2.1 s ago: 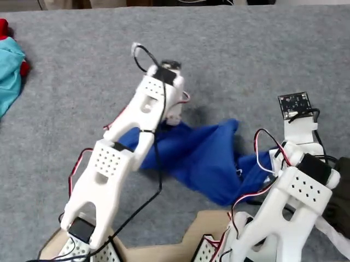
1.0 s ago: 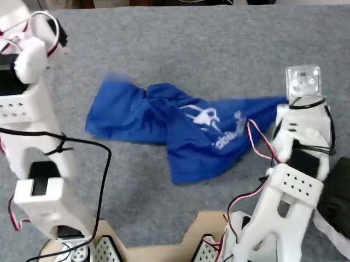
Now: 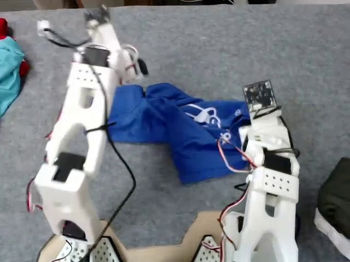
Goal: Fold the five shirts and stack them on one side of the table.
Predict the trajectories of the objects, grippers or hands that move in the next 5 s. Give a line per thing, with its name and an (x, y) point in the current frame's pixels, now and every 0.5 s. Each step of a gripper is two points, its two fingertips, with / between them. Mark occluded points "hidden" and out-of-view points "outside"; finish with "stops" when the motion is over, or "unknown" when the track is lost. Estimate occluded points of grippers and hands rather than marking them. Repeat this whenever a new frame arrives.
blue T-shirt with white print: (176, 130) (176, 130) (176, 130) (176, 130) (176, 129) (183, 121) (189, 113) (200, 113) (227, 142) (231, 152) (233, 167)
left gripper: (133, 80)/(146, 75) (133, 93)/(141, 91) (136, 102)/(141, 101) (142, 97)/(151, 93) (138, 97)/(141, 98) (161, 85)/(165, 86) (184, 73)/(188, 75) (206, 70)/(210, 71) (217, 96)/(221, 99) (219, 122)/(223, 124) (221, 154)/(230, 155)
right gripper: (254, 130)/(249, 130) (253, 133)/(248, 133) (252, 135)/(248, 135) (252, 135)/(248, 135) (251, 137)/(247, 137) (252, 139)/(246, 139) (252, 141)/(245, 141) (265, 144)/(256, 144) (318, 142)/(304, 140) (336, 101)/(326, 94) outside

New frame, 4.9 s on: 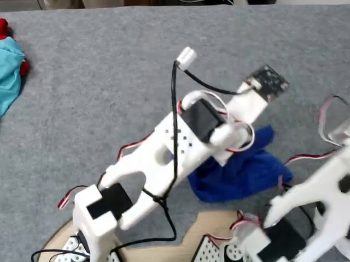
blue T-shirt with white print: (234, 166) (230, 171) (227, 174) (227, 174) (225, 175) (224, 176) (224, 176) (226, 173) (234, 157) (241, 142) (249, 133)
left gripper: (227, 158)/(231, 160) (195, 138)/(225, 137) (132, 111)/(192, 99) (59, 123)/(118, 108) (61, 136)/(119, 124) (61, 136)/(119, 124) (61, 136)/(119, 124) (62, 137)/(120, 125) (68, 137)/(127, 129) (74, 138)/(133, 132) (118, 154)/(172, 159)
right gripper: outside outside (309, 123)/(288, 121) (262, 134)/(237, 124) (254, 153)/(233, 145) (252, 154)/(231, 149) (247, 156)/(226, 151) (249, 147)/(231, 143) (266, 103)/(254, 100) (284, 60)/(277, 58) (305, 34)/(300, 33)

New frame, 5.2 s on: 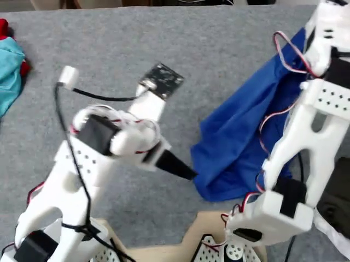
blue T-shirt with white print: (252, 131) (265, 133) (268, 140) (270, 143) (270, 143) (270, 143) (269, 143) (269, 143) (268, 144) (265, 137) (238, 114)
left gripper: (145, 164)/(196, 176) (168, 146)/(216, 141) (183, 131)/(228, 120) (201, 134)/(239, 133) (203, 136)/(226, 150) (196, 140)/(203, 147) (197, 144)/(204, 151) (198, 148)/(206, 154) (201, 152)/(207, 156) (199, 126)/(202, 128) (154, 63)/(159, 65)
right gripper: (314, 29)/(310, 28) (343, 38)/(339, 37) outside outside outside outside outside outside outside outside outside

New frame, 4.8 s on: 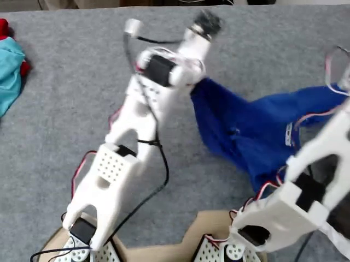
blue T-shirt with white print: (261, 128) (202, 92) (163, 123) (95, 163) (87, 171) (89, 175) (89, 177) (91, 172) (97, 158) (106, 156) (112, 157)
left gripper: (191, 85)/(195, 86) (97, 31)/(103, 34) outside (5, 43)/(12, 44) (29, 61)/(34, 62) (26, 75)/(31, 76) (17, 84)/(22, 84) (12, 89)/(17, 88) (12, 88)/(17, 87) (25, 107)/(30, 105) (36, 122)/(41, 120)
right gripper: outside outside outside (348, 12)/(340, 11) (222, 88)/(209, 92) (140, 147)/(128, 152) (123, 162)/(115, 166) (128, 153)/(122, 156) (152, 117)/(148, 120) (162, 121)/(153, 126) (149, 154)/(135, 163)

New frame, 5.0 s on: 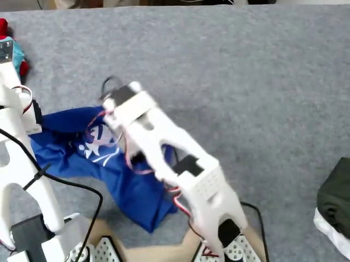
right gripper: (149, 154)/(135, 163) (149, 155)/(136, 164) (154, 139)/(142, 147) (165, 136)/(153, 142) (173, 134)/(162, 139) (172, 135)/(162, 141) (172, 137)/(162, 143) (172, 136)/(162, 142) (166, 143)/(155, 149) stops

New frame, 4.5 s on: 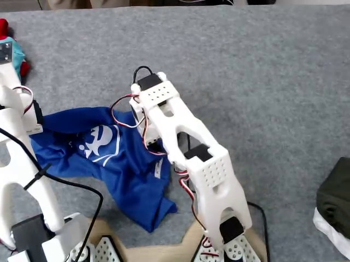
right gripper: (165, 145)/(155, 151) (167, 144)/(157, 150) (168, 142)/(159, 148) (160, 146)/(149, 152) (159, 150)/(149, 156) (156, 152)/(150, 155) (154, 141)/(149, 144) (161, 127)/(157, 130) (165, 132)/(160, 135) (165, 133)/(159, 136) (169, 131)/(163, 134)

